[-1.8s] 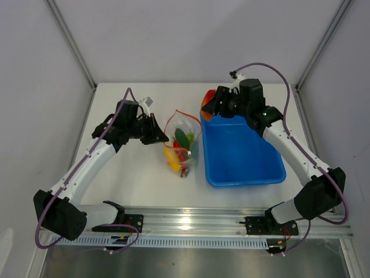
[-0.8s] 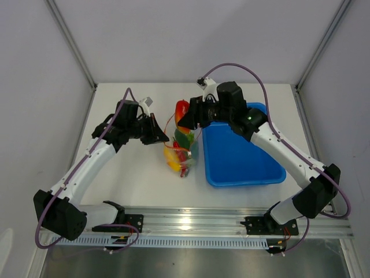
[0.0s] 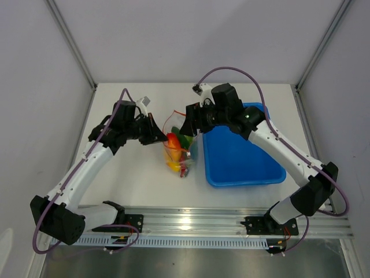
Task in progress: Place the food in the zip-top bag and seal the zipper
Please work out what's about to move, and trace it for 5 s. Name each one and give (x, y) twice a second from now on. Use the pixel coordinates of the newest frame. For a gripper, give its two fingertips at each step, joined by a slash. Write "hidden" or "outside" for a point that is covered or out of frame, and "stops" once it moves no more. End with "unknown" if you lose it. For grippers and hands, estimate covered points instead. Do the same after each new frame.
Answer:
clear zip-top bag with orange zipper: (181, 144) (179, 144) (179, 145) (178, 144) (178, 149) (176, 157) (176, 162) (177, 161) (172, 161) (166, 164) (167, 167)
red-orange mango: (173, 147) (172, 148) (172, 148) (171, 146) (168, 151) (163, 156) (166, 155) (168, 152) (162, 151) (154, 161) (154, 170)
robot's left gripper: (167, 139)/(167, 139) (167, 138)/(167, 138) (167, 139)/(167, 139) (167, 140)/(167, 140) (146, 130)/(160, 126) (159, 112)/(171, 124) (172, 134)/(174, 154) (177, 130)/(176, 150) (146, 112)/(161, 121) (133, 131)/(150, 125) (144, 134)/(157, 130)
robot's right gripper: (180, 132)/(192, 127) (183, 157)/(194, 150) (181, 157)/(190, 152) (187, 152)/(187, 151) (182, 138)/(183, 137) (179, 149)/(179, 148) (181, 156)/(181, 156) (181, 160)/(181, 160) (172, 154)/(172, 154) (179, 173)/(179, 172) (178, 170)/(178, 170)

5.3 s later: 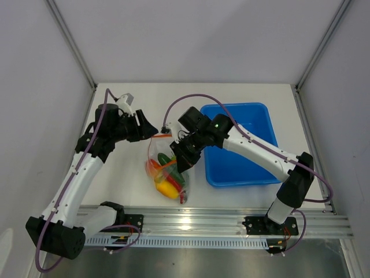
clear zip-top bag with orange zipper: (167, 167) (168, 166) (170, 159) (172, 155) (174, 155) (174, 155) (173, 156) (173, 157) (174, 159) stops
red-orange mango: (154, 170) (155, 171) (162, 167) (167, 164) (169, 162) (169, 160) (169, 160) (169, 162) (168, 161) (167, 160) (165, 164)
robot's left gripper: (147, 132)/(157, 131) (151, 139)/(154, 139) (145, 141)/(145, 141) (142, 145)/(142, 145) (138, 138)/(149, 138) (163, 119)/(172, 134) (180, 124)/(183, 142) (190, 132)/(191, 148) (183, 140)/(185, 148) (182, 143)/(182, 143) (178, 147)/(178, 147)
robot's right gripper: (179, 171)/(179, 171) (180, 171)/(181, 170) (192, 156)/(192, 155) (194, 142)/(195, 142) (195, 147)/(195, 147) (195, 149)/(195, 149) (193, 152)/(194, 152) (193, 152)/(193, 151) (194, 151)/(194, 151) (193, 151)/(194, 150) (191, 147)/(206, 136)

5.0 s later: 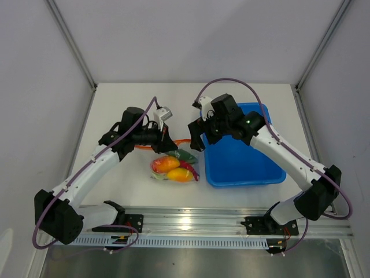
robot's left gripper: (178, 148)/(178, 148) (175, 149)/(175, 149) (176, 151)/(176, 151) (176, 150)/(178, 150) (173, 134)/(181, 140) (182, 133)/(186, 139) (186, 135)/(189, 141) (188, 136)/(190, 140) (190, 139)/(190, 139) stops
robot's right gripper: (192, 146)/(207, 135) (196, 150)/(203, 145) (191, 147)/(195, 144) (192, 146)/(192, 146) (188, 142)/(188, 142) (188, 145)/(188, 145) (188, 145)/(188, 145) (188, 145)/(188, 145) (188, 145)/(188, 145) (187, 148)/(188, 147) (186, 149)/(186, 149)

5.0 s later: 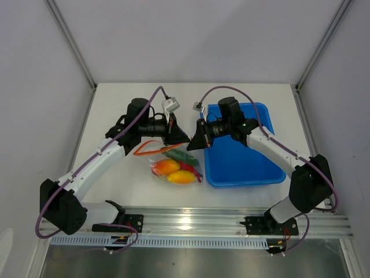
red-orange mango: (166, 167) (170, 173) stops
robot's left gripper: (190, 140)/(190, 140) (188, 144)/(188, 144) (187, 145)/(187, 145) (187, 146)/(187, 146) (186, 146)/(186, 146) (185, 146)/(185, 146) (182, 145)/(182, 145) stops
robot's right gripper: (187, 149)/(187, 149) (189, 150)/(189, 150) (189, 150)/(190, 149) (185, 156)/(185, 155) (184, 152)/(184, 152) (184, 147)/(184, 147) (185, 146)/(185, 146) (179, 151)/(180, 148) (180, 155)/(181, 154) (179, 154)/(179, 154) (186, 146)/(186, 146)

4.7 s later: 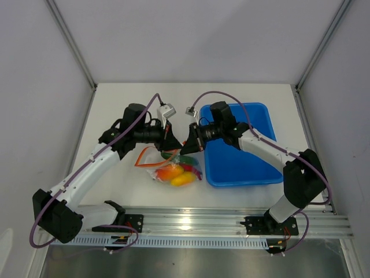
robot's left gripper: (182, 146)/(182, 146) (179, 147)/(179, 147) (175, 149)/(175, 149) (174, 153)/(174, 153) (173, 153)/(173, 153) (168, 155)/(168, 156) (164, 157)/(164, 157) (159, 161)/(159, 161) (155, 166)/(155, 166) stops
robot's right gripper: (180, 152)/(180, 152) (186, 146)/(186, 146) (188, 144)/(188, 144) (179, 153)/(180, 149) (180, 152)/(180, 152) (188, 147)/(188, 147) (190, 145)/(190, 145) (192, 137)/(192, 137) (192, 137)/(192, 137) (189, 135)/(192, 134) (173, 133)/(178, 124)

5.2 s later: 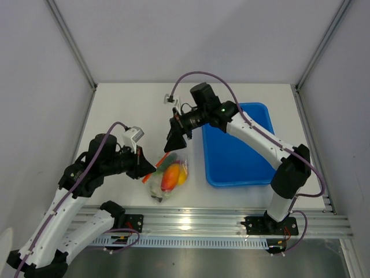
clear zip-top bag with orange zipper: (166, 173) (165, 175) (166, 173) (168, 171) (170, 169) (171, 169) (172, 167) (171, 163) (165, 152) (161, 146) (160, 146)
red-orange mango: (171, 177) (169, 177) (169, 177) (168, 177) (167, 177) (165, 176) (166, 174) (163, 166) (156, 148) (152, 136) (153, 136)
robot's left gripper: (155, 168)/(155, 168) (155, 167)/(155, 167) (156, 163)/(156, 163) (156, 160)/(156, 160) (157, 158)/(157, 158) (151, 158)/(152, 158) (142, 159)/(145, 160) (127, 153)/(148, 155) (125, 158)/(145, 161) (125, 167)/(144, 168) (128, 165)/(146, 167)
robot's right gripper: (165, 150)/(167, 140) (160, 160)/(160, 152) (159, 162)/(160, 155) (160, 160)/(161, 157) (161, 159)/(161, 159) (162, 157)/(162, 157) (164, 154)/(164, 154) (157, 148)/(157, 148) (153, 131)/(153, 131) (154, 127)/(154, 127) (151, 127)/(161, 125)

